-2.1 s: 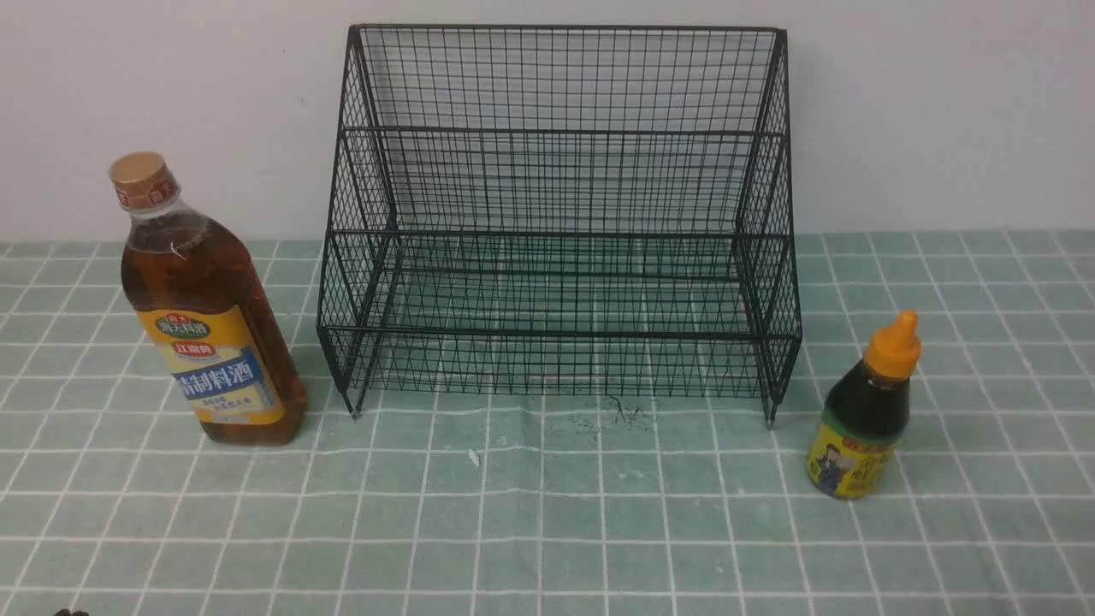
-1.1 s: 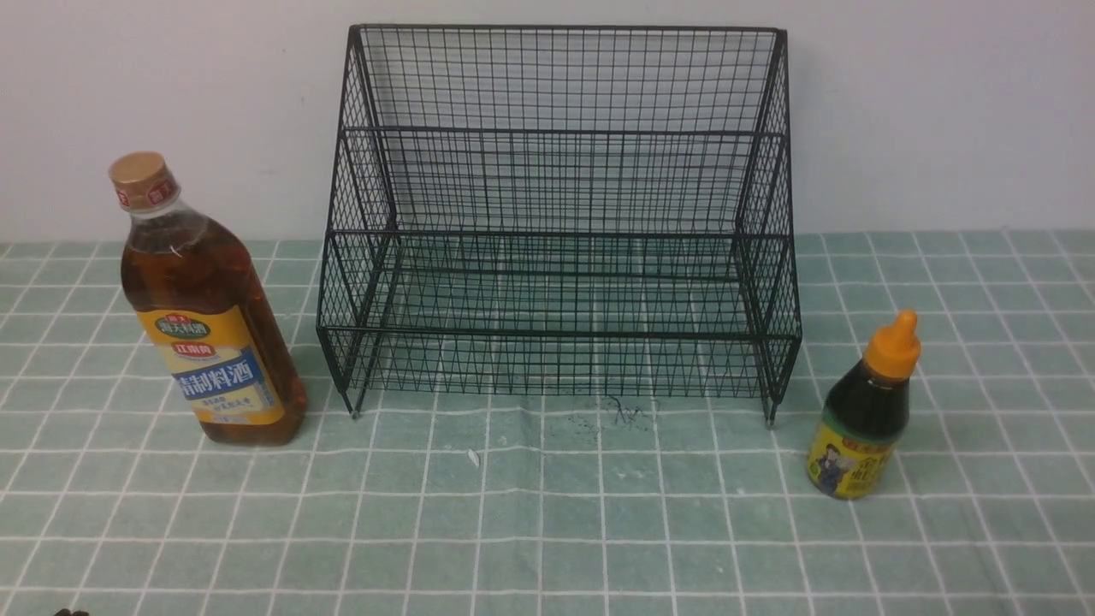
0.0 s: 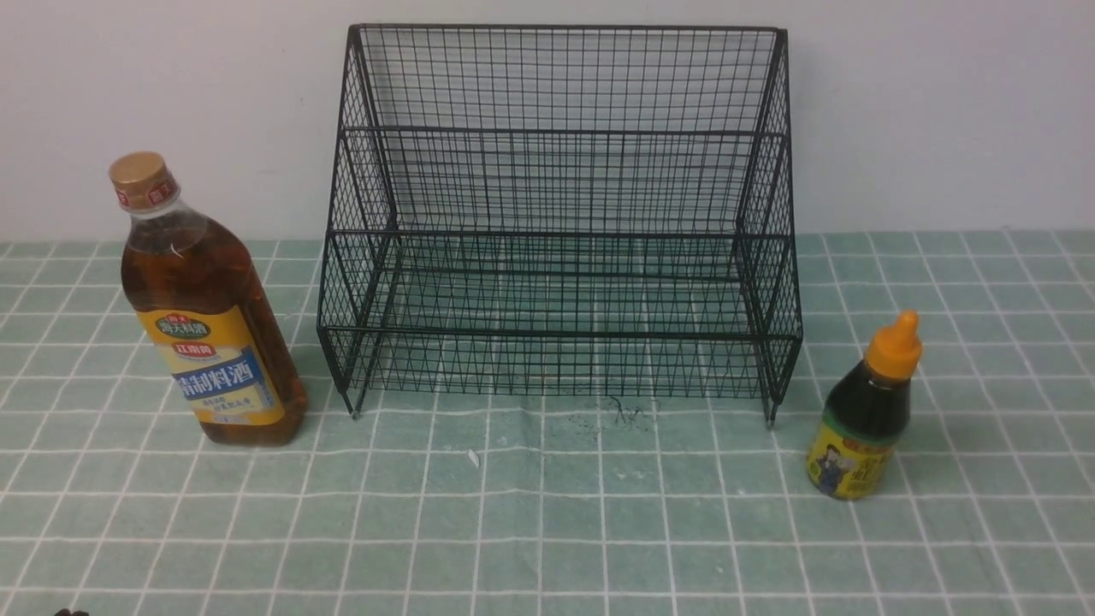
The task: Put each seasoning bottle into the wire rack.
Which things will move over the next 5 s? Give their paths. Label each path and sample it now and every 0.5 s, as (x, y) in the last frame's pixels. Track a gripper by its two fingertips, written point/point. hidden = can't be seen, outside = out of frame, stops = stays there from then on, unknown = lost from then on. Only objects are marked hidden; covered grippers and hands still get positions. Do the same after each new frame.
small dark sauce bottle with orange cap: (864, 414) (864, 414) (864, 414) (835, 344) (800, 256) (760, 244) (724, 278) (715, 288) stops
robot's right gripper: outside outside (911, 324)/(986, 307) (869, 373)/(908, 363) (861, 176)/(907, 169) (750, 161)/(790, 150) (710, 234)/(746, 222) (693, 208)/(761, 182) outside outside outside

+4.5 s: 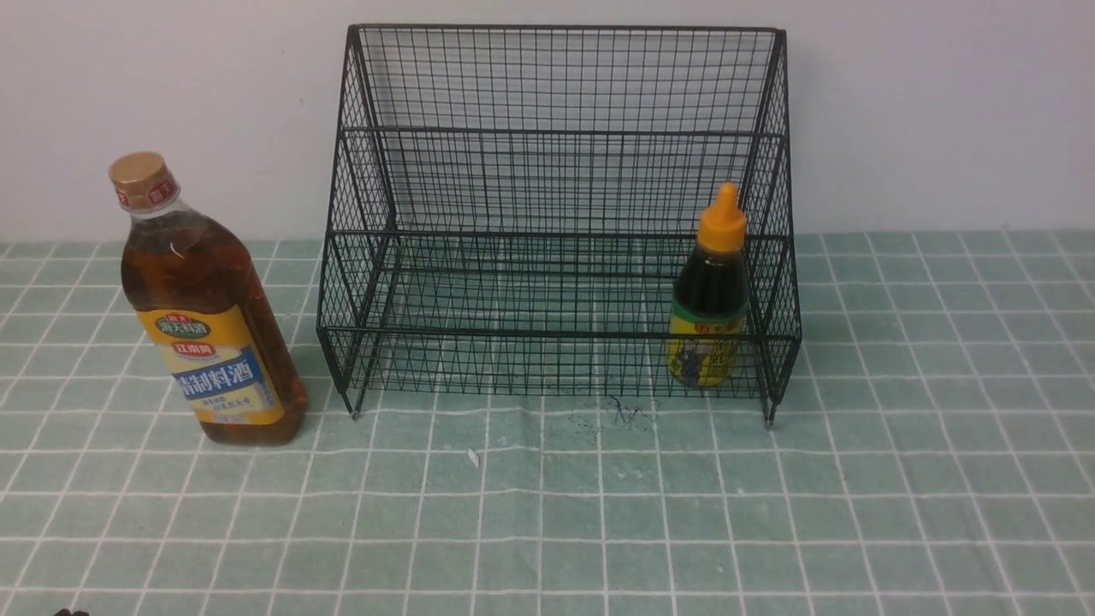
large amber cooking wine bottle: (207, 313) (207, 313) (207, 313) (207, 313) (207, 313) (207, 313) (207, 313) (207, 313) (207, 313) (209, 313) (152, 220)
robot's left gripper: outside outside outside outside outside outside outside outside (55, 114)/(158, 107) (144, 175)/(220, 170) (128, 129)/(178, 125)

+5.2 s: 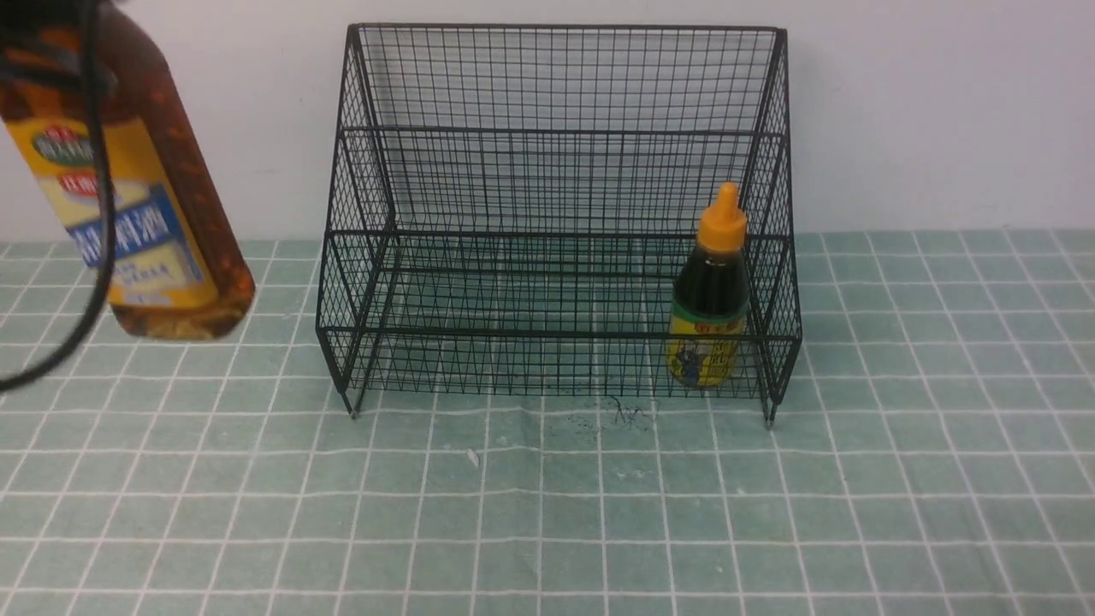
large amber cooking wine bottle: (113, 157) (276, 109) (412, 94) (422, 158) (445, 188) (467, 189) (484, 190) stops
robot's left gripper: outside outside outside (405, 7)/(447, 8) (391, 12)/(454, 15) outside outside (89, 375)/(89, 375) (57, 420)/(57, 420) outside outside

